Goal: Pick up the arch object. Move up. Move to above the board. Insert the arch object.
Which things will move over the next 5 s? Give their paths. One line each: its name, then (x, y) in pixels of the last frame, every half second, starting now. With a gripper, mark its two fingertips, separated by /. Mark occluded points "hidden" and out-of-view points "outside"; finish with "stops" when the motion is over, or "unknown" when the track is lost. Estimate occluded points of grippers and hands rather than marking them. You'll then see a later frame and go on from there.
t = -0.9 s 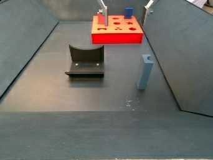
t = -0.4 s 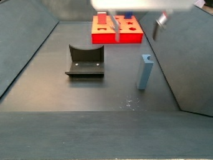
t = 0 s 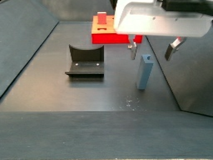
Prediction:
light blue arch block: (145, 72) (145, 72) (147, 71) (148, 71) (149, 65) (153, 53) (158, 40) (165, 17) (169, 5) hidden hidden
gripper: (135, 58)/(165, 59) (133, 68)/(160, 69) (141, 71)/(153, 71) (139, 69)/(152, 69) (139, 66)/(151, 67) (143, 53)/(156, 54) (147, 37)/(162, 38) (155, 12)/(171, 14) outside outside outside

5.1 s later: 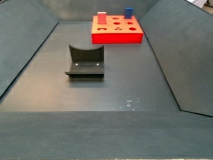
light blue arch block: hidden hidden hidden hidden (107, 1) (107, 6) (106, 14) (104, 17) stops
gripper: outside outside outside outside outside outside/(109, 1) (104, 12)/(107, 14) (104, 15)/(105, 18) (102, 14)/(101, 17) (101, 14)/(99, 17) (105, 14)/(104, 17)

